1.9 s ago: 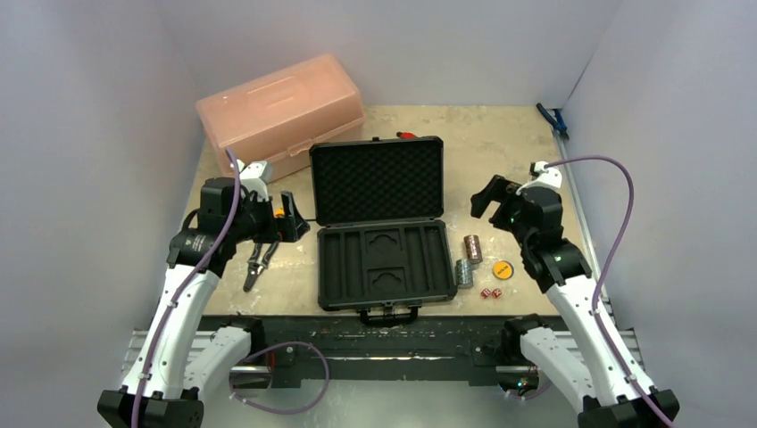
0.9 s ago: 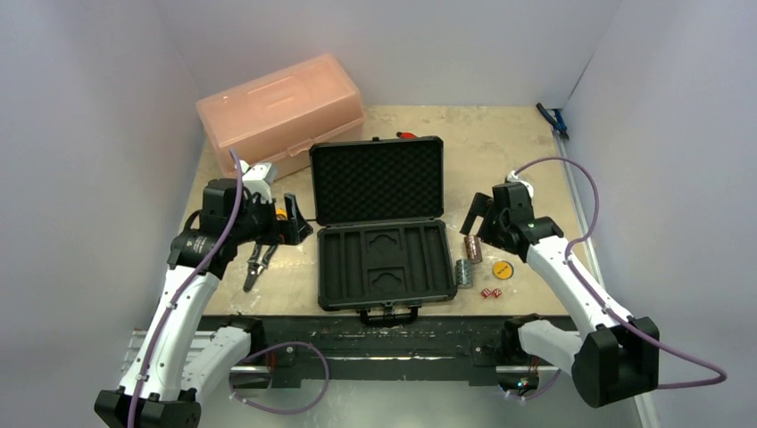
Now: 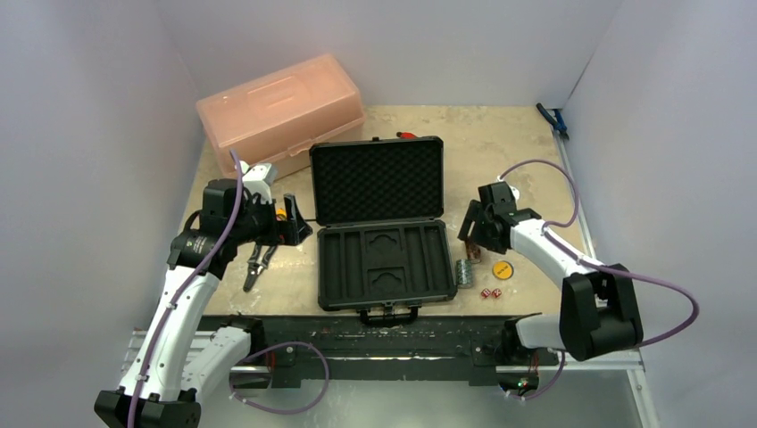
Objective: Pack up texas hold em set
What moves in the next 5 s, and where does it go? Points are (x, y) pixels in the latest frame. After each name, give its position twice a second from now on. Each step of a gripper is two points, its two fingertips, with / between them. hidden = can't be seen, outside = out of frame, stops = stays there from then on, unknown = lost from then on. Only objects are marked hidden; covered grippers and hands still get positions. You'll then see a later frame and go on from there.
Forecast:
red-brown poker chip stack: (473, 248) (474, 248) (476, 244) (477, 240) (474, 239) (472, 237) (461, 229) (443, 228) (440, 235) (438, 241) (436, 243)
robot's right gripper: (463, 237)/(487, 246) (467, 243)/(480, 248) (469, 231)/(483, 236) (465, 229)/(487, 237) (468, 234)/(483, 239) (469, 236)/(480, 239) (467, 206)/(479, 210) (435, 223)/(447, 224) (428, 230)/(440, 231) (430, 237)/(442, 238) (429, 238)/(441, 239)

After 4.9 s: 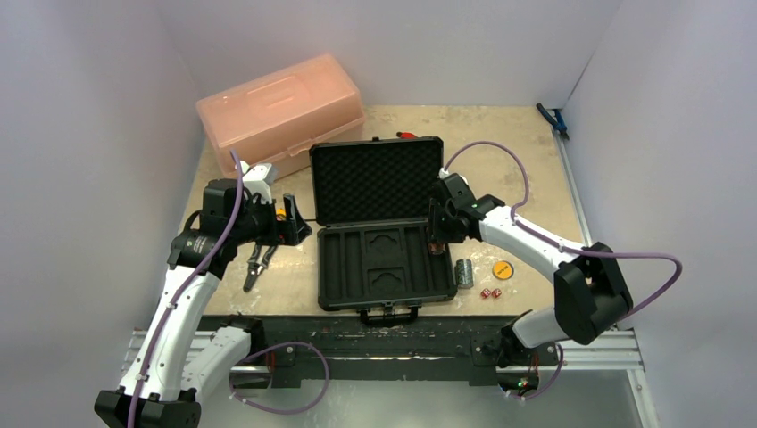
robot's left gripper: (283, 228)/(310, 230) (283, 228)/(310, 230) (283, 228)/(310, 230) (283, 228)/(310, 230) (283, 228)/(310, 230) (283, 228)/(310, 230) (285, 229)/(314, 231) (312, 237)/(340, 245) (342, 238)/(370, 250) (360, 242)/(387, 256) (360, 241)/(388, 255)
robot's right gripper: (429, 238)/(441, 239) (424, 234)/(447, 236) (434, 240)/(445, 240) (436, 257)/(439, 257) (435, 260)/(437, 260) (433, 254)/(438, 254) (428, 239)/(457, 242) (445, 241)/(473, 250) (458, 259)/(482, 273) (460, 264)/(481, 277) (449, 264)/(475, 274)

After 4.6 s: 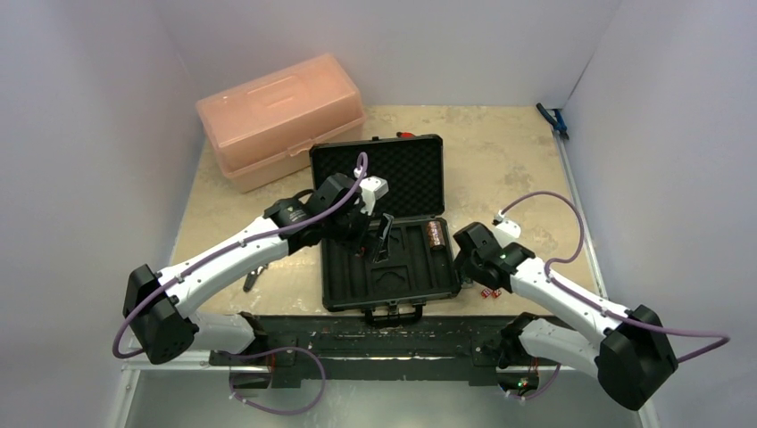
robot's right gripper: (459, 264)/(481, 276) (448, 264)/(473, 273) (450, 267)/(470, 275) (452, 272)/(469, 279) (453, 275)/(466, 280) (458, 275)/(471, 280) (454, 269)/(467, 273) (450, 267)/(470, 274) (451, 271)/(467, 277) (453, 276)/(467, 281) (452, 270)/(465, 275)

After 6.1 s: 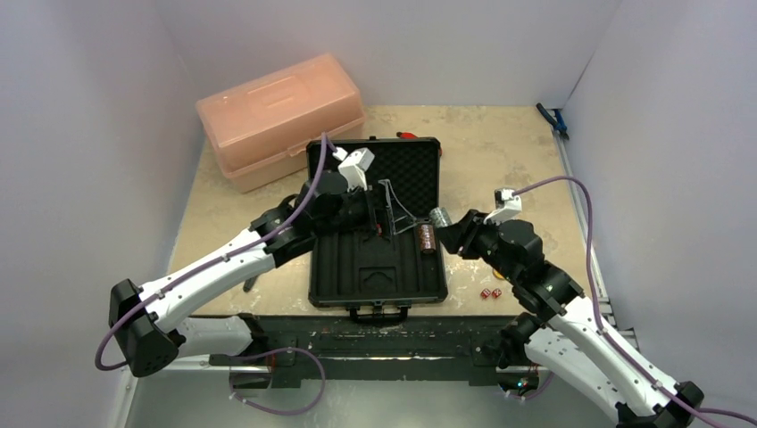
grey-green poker chip stack: (441, 220) (434, 204) (429, 198) (422, 200) (411, 207) (400, 214) (343, 230) (314, 237) (317, 246) (322, 245) (324, 245)
robot's left gripper: (391, 220)/(416, 221) (409, 209)/(427, 198) (420, 208)/(433, 195) (425, 202)/(431, 196) (425, 203)/(430, 197) (400, 214)/(407, 209) (340, 226)/(351, 224) (304, 237)/(317, 238) (313, 243)/(325, 244) (318, 244)/(331, 244) (320, 244)/(333, 243)
robot's right gripper: (437, 229)/(448, 230) (430, 215)/(439, 213) (423, 212)/(432, 209) (422, 210)/(430, 207) (418, 210)/(432, 205) (422, 210)/(442, 200) (420, 209)/(443, 201) (419, 210)/(442, 203) (421, 213)/(444, 208) (425, 215)/(449, 210) (425, 215)/(449, 211)

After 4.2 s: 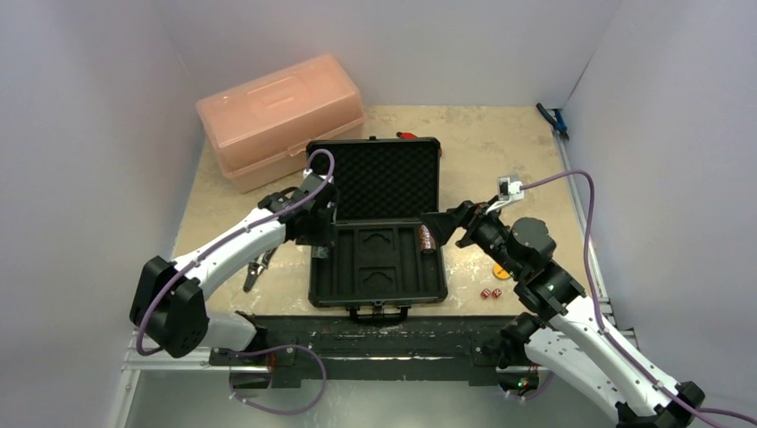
robot's left gripper: (318, 243)/(330, 243) (320, 244)/(332, 244) (320, 243)/(332, 243) (313, 241)/(334, 240) (316, 256)/(324, 256) (323, 258)/(328, 258) (323, 257)/(329, 257) (314, 248)/(333, 247) (288, 238)/(322, 240) (283, 241)/(317, 250) (283, 241)/(317, 250)
robot's right gripper: (423, 214)/(446, 209) (425, 215)/(449, 211) (425, 216)/(449, 212) (425, 216)/(450, 212) (433, 216)/(461, 220) (450, 222)/(479, 235) (471, 237)/(499, 259) (474, 238)/(502, 260) (487, 237)/(513, 262) (491, 252)/(514, 277) (493, 255)/(513, 278)

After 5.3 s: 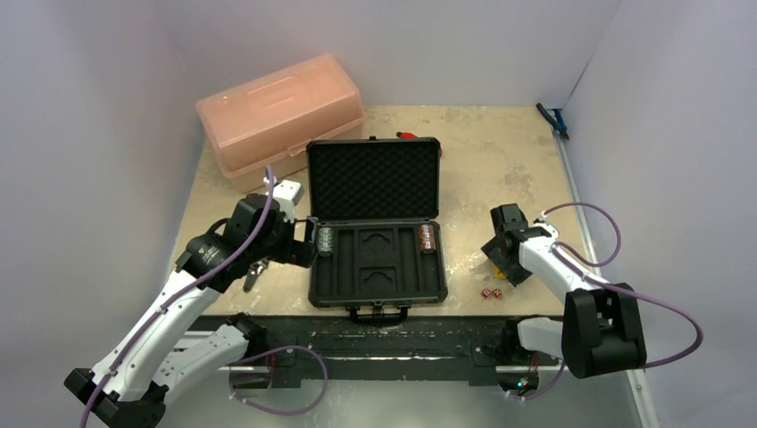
yellow blind button: (503, 270) (499, 268) (496, 267) (487, 260) (480, 257) (472, 255) (466, 254) (460, 251) (457, 244) (453, 239) (452, 238)
robot's right gripper: (493, 257)/(511, 278) (496, 260)/(507, 273) (494, 259)/(505, 271) (480, 253)/(493, 263) (468, 250)/(482, 258) (464, 249)/(481, 259) (468, 251)/(477, 256) (462, 251)/(478, 259) (455, 239)/(468, 246) (450, 229)/(463, 236) (461, 240)/(476, 247)

